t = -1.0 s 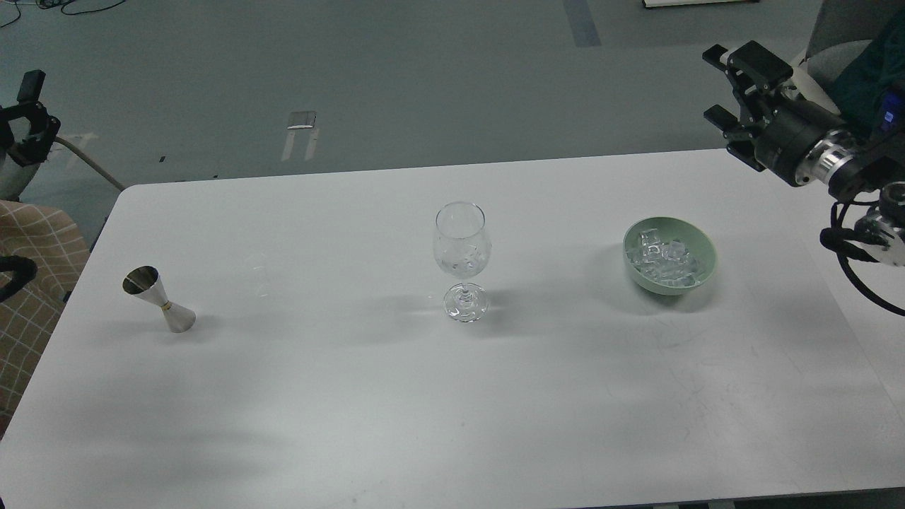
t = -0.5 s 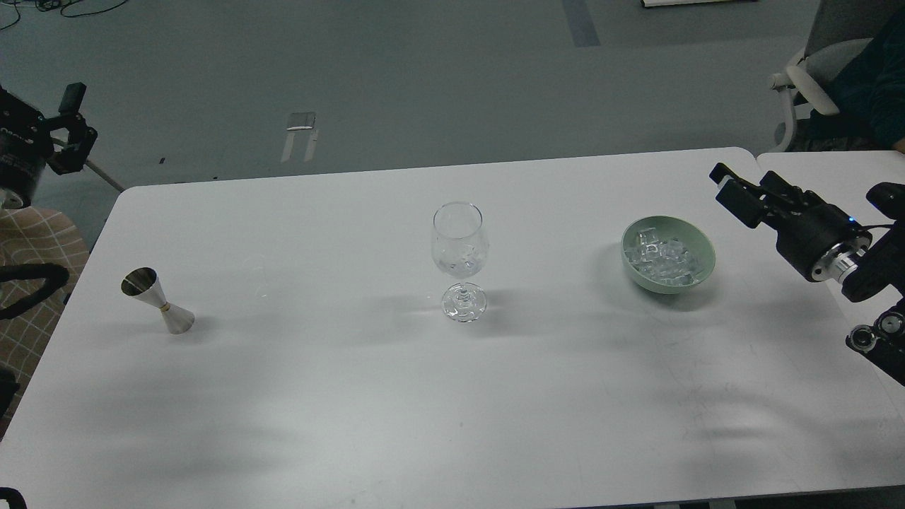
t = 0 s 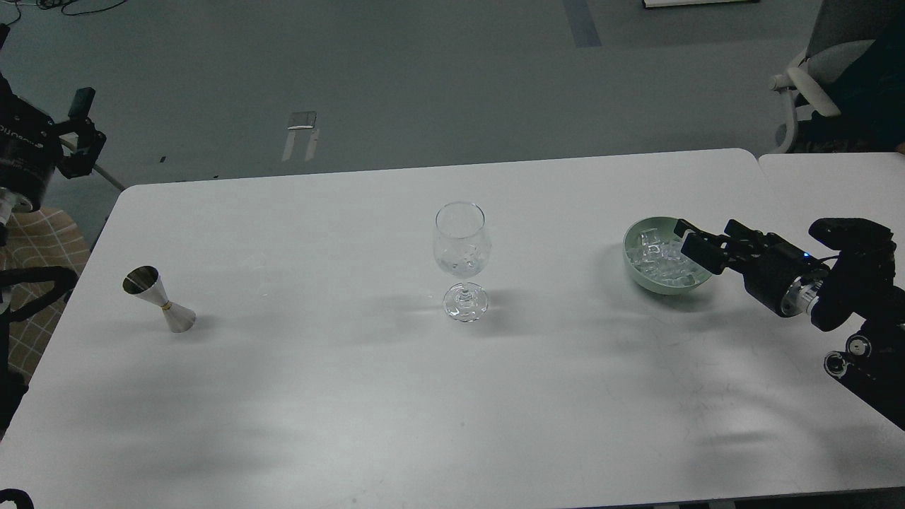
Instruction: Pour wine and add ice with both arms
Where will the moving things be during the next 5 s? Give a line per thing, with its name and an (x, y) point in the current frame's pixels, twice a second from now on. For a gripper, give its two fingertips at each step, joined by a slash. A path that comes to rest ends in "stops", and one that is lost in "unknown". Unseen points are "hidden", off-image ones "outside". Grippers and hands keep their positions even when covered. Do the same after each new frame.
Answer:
clear ice cube: (667, 250) (667, 250) (665, 250) (659, 250) (655, 250) (657, 250) (679, 215) (651, 161) (564, 119) (487, 154) (453, 190)
robot's right gripper: (679, 231)/(725, 231) (652, 238)/(693, 237) (654, 246)/(693, 243) (650, 249)/(683, 248) (649, 250)/(672, 249) (655, 248)/(667, 248) (675, 231)/(678, 231) (664, 143)/(667, 142) (561, 120)/(564, 118) (471, 165)/(474, 162) (445, 200)/(448, 196)

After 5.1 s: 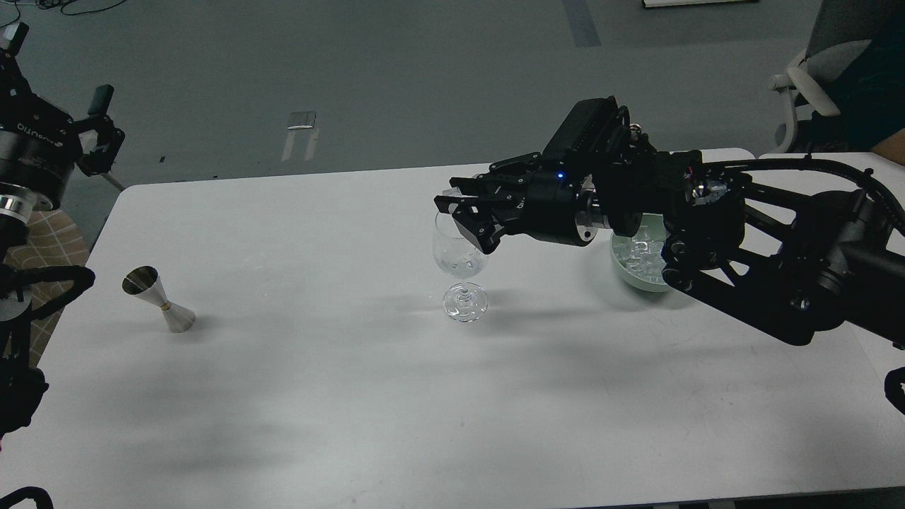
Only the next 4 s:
clear ice cube: (451, 195) (452, 203) (453, 217) (461, 262) stops
robot's left gripper: (23, 30)/(101, 86) (24, 30)/(102, 85) (24, 30)/(102, 86) (24, 32)/(102, 87) (19, 26)/(97, 82) (33, 22)/(109, 79) (166, 2)/(211, 65) (204, 29)/(257, 84) (259, 28)/(304, 85)
robot's right gripper: (446, 203)/(449, 200) (451, 213)/(454, 209) (444, 222)/(455, 207) (439, 230)/(462, 200) (436, 165)/(480, 122) outside outside outside/(577, 11) outside/(636, 23)

